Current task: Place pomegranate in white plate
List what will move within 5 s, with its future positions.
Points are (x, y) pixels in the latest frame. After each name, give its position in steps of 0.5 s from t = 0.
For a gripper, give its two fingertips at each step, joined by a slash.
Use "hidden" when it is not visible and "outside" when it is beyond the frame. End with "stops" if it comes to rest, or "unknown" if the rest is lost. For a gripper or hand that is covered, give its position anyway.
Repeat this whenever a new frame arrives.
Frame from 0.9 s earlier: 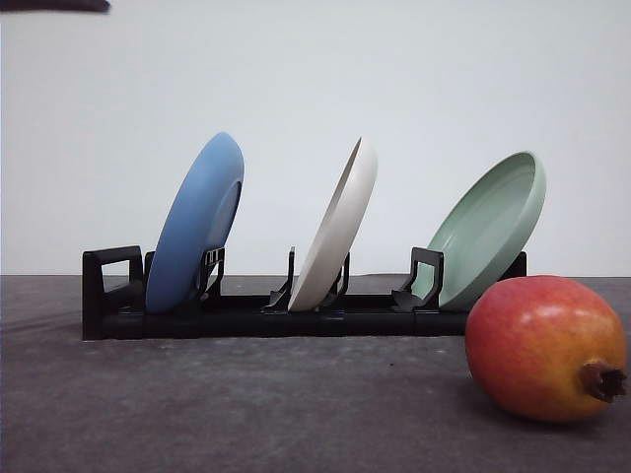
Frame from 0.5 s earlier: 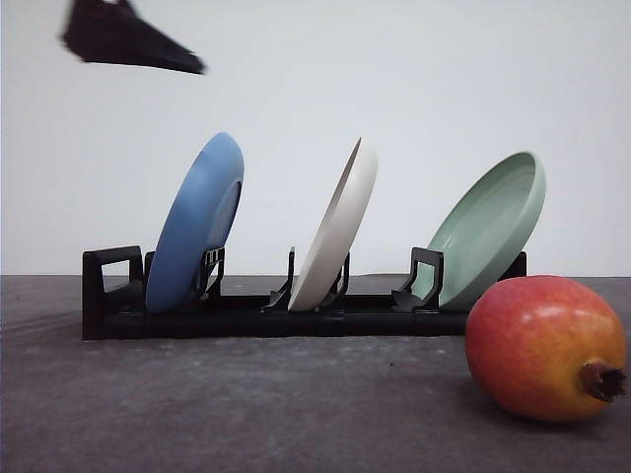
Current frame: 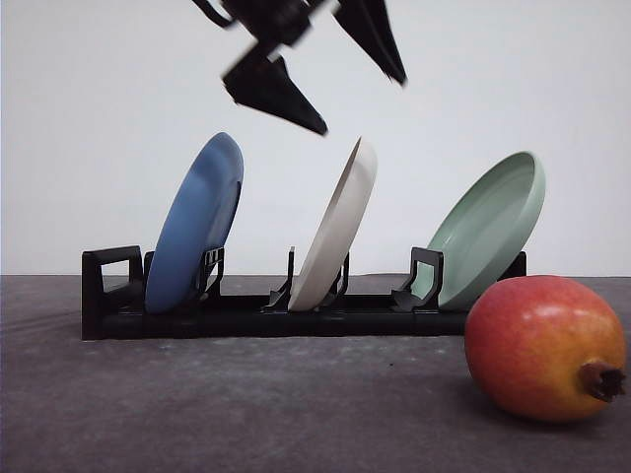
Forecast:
white plate: (334, 225) (333, 224) (333, 224) (341, 169) (334, 38) (246, 99) (190, 247) (194, 350) (198, 380) (200, 398) (200, 398)
robot's left gripper: (346, 128)/(399, 91) (365, 187)/(418, 167) (392, 191)/(392, 191) (399, 155)/(399, 155) outside outside (250, 278)/(250, 278) (283, 416)/(292, 433) (259, 292)/(334, 359) (124, 11)/outside outside
robot's right gripper: outside outside outside outside outside outside outside outside outside outside (537, 178)/(623, 229)

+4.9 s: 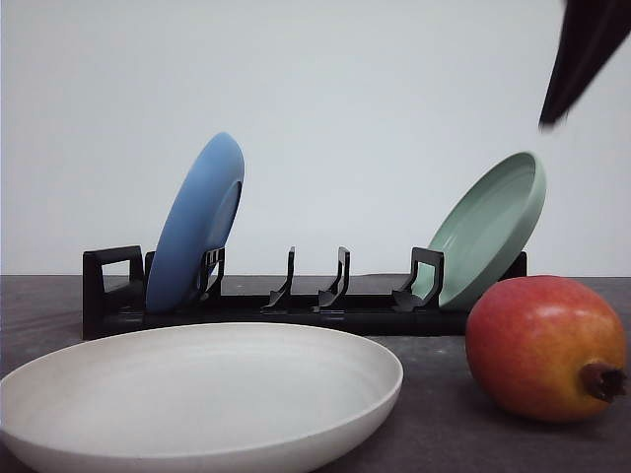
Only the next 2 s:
red pomegranate: (545, 349) (545, 349) (552, 350) (407, 340) (262, 331)
robot's right gripper: (545, 128)/(624, 188) (474, 294)/(577, 332) (487, 390)/(552, 409) (350, 243)/(400, 265) (170, 351)/(239, 369)

